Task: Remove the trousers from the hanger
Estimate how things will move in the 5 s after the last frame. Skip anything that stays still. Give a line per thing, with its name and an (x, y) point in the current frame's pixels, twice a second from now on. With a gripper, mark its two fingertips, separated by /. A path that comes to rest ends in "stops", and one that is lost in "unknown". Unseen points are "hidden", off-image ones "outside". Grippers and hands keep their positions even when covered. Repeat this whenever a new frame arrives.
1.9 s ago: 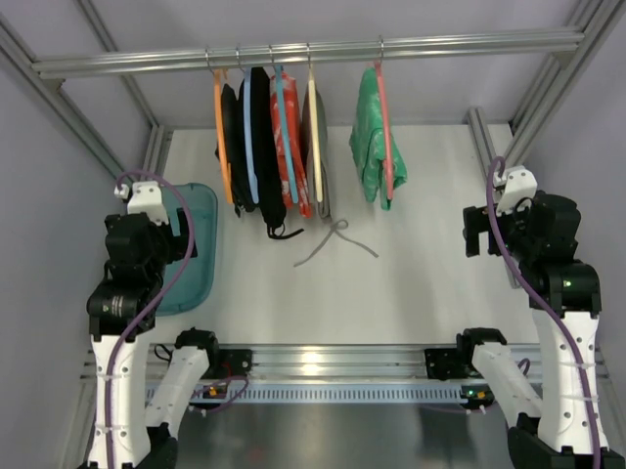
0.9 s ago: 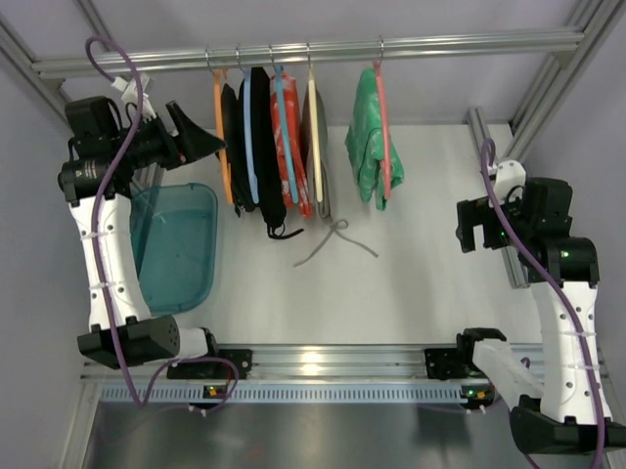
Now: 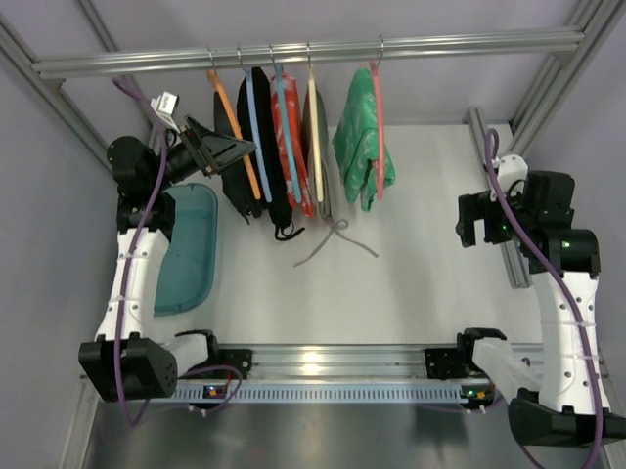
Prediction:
orange hanger: (237, 134) (238, 131) (235, 119) (233, 116) (235, 160) (236, 196) (237, 209) (235, 208) (227, 192) stops
dark trousers: (236, 164) (244, 184) (254, 193) (246, 186) (246, 206) (247, 224) (248, 233) (247, 228) (236, 200) (243, 202) (249, 204)
robot's left gripper: (252, 149)/(256, 146) (252, 135)/(250, 131) (246, 114)/(245, 114) (246, 110)/(245, 111) (249, 166)/(249, 172) (253, 213)/(254, 221) (255, 226)/(257, 234) (254, 231)/(257, 241) (240, 226)/(248, 238) (204, 235)/(236, 255) (216, 232)/(249, 258)
robot's right gripper: (458, 227)/(497, 219) (459, 226)/(498, 217) (459, 226)/(498, 217) (455, 226)/(494, 217) (442, 180)/(476, 168) (374, 145)/(390, 140) (259, 172)/(272, 164) (213, 213)/(227, 208) (205, 208)/(205, 208) (208, 201)/(208, 201) (205, 190)/(205, 190)

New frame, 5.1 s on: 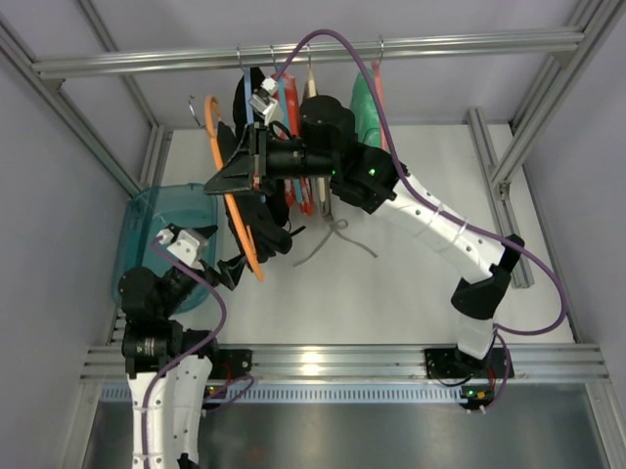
orange hanger: (229, 190) (222, 181) (221, 176) (228, 178) (238, 180) (248, 193) (259, 203) (281, 195) (297, 193) (287, 213) (248, 260)
dark trousers: (250, 203) (241, 195) (230, 195) (219, 207) (171, 177) (86, 225) (106, 257) (164, 248) (178, 246) stops
robot's left gripper: (217, 226)/(249, 250) (210, 208)/(240, 222) (220, 204)/(222, 205) (196, 192)/(201, 193) (135, 156)/(141, 156) (50, 198)/(58, 195) (85, 241)/(92, 238) (155, 220)/(161, 220) (163, 204)/(200, 205) (153, 215)/(203, 236) (192, 246)/(227, 275)
robot's right gripper: (204, 190)/(204, 190) (196, 187)/(196, 187) (195, 182)/(195, 182) (213, 195)/(213, 195) (226, 200)/(226, 200) (234, 215)/(234, 215) (252, 240)/(252, 240) (282, 247)/(282, 247) (316, 248)/(316, 248) (305, 263)/(305, 263) (265, 305)/(265, 305)

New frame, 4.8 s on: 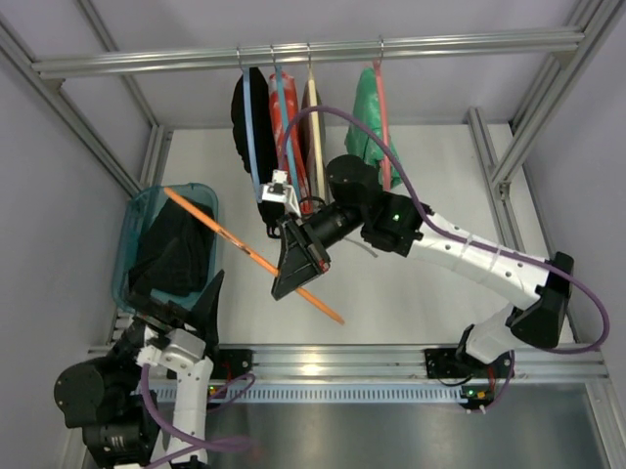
orange hanger: (251, 254) (242, 271) (252, 283) (264, 295) (262, 280) (257, 273) (252, 262) (249, 253) (281, 200) (395, 153) (487, 171)
robot's left gripper: (179, 241)/(221, 270) (205, 246)/(227, 266) (220, 251)/(226, 258) (226, 255)/(226, 255) (219, 241)/(219, 241) (211, 235)/(211, 236) (202, 230)/(203, 231) (198, 225)/(199, 226) (178, 207)/(222, 243) (156, 148)/(208, 178) (160, 145)/(207, 167)
robot's right gripper: (273, 296)/(273, 295) (266, 312)/(266, 312) (270, 318)/(270, 318) (265, 252)/(272, 232) (324, 287)/(326, 248) (303, 296)/(307, 261) (292, 284)/(299, 249) (285, 267)/(286, 265) (317, 233)/(318, 231) (436, 198)/(437, 196) (505, 236)/(508, 235)

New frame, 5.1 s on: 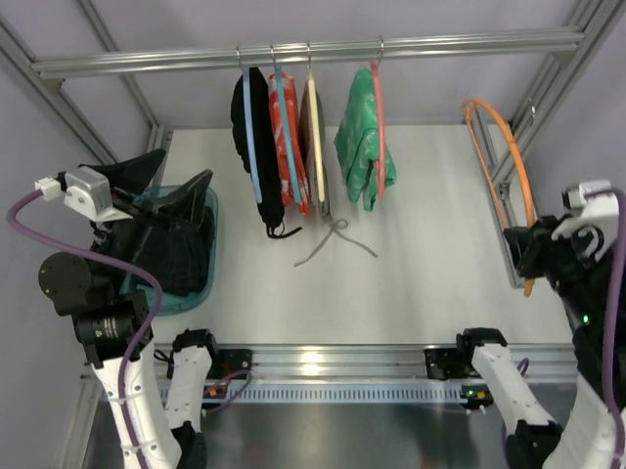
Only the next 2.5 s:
orange hanger: (505, 181) (509, 108) (523, 109) (536, 112) (530, 106) (531, 103)
robot's left gripper: (162, 148)/(208, 170) (164, 168)/(213, 193) (167, 174)/(215, 198) (168, 177)/(216, 201) (171, 179)/(217, 202) (180, 191)/(222, 209)
robot's right gripper: (508, 226)/(511, 225) (516, 141)/(519, 140) (531, 138)/(534, 138) (543, 139)/(545, 139) (535, 144)/(561, 145) (518, 173)/(564, 174)

